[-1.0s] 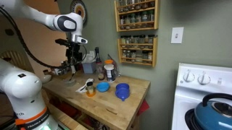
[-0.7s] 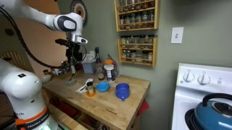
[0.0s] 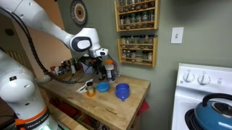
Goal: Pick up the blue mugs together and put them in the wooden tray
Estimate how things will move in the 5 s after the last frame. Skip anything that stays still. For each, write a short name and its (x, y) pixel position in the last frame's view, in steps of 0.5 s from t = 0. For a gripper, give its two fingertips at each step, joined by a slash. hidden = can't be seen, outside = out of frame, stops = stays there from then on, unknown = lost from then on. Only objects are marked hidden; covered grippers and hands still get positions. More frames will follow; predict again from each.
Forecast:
stacked blue mugs: (123, 91) (123, 91) (123, 91) (123, 91) (123, 91) (123, 91) (123, 91) (123, 91) (124, 89) (119, 82) (104, 71)
gripper: (104, 78)/(98, 75) (105, 84)/(100, 79) (111, 90)/(107, 83) (115, 94)/(109, 86) (119, 95)/(111, 90) (124, 95)/(115, 91) (125, 96)/(115, 93) (124, 98)/(118, 96) (122, 97)/(120, 96) (119, 90)/(116, 90) (107, 75)/(104, 75)

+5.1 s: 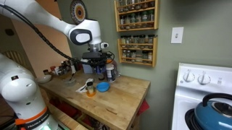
stacked blue mugs: (100, 67) (90, 65) (86, 62) (72, 57) (67, 59) (64, 60) (64, 64) (64, 68) (64, 71) stops
gripper: (101, 72)/(98, 72) (93, 70)/(90, 70) (90, 67)/(87, 67) (76, 61)/(73, 61) (73, 62)/(70, 63) (69, 61)/(67, 62) (63, 67)/(62, 68) (68, 71)/(67, 72) (71, 73)/(70, 74) stops

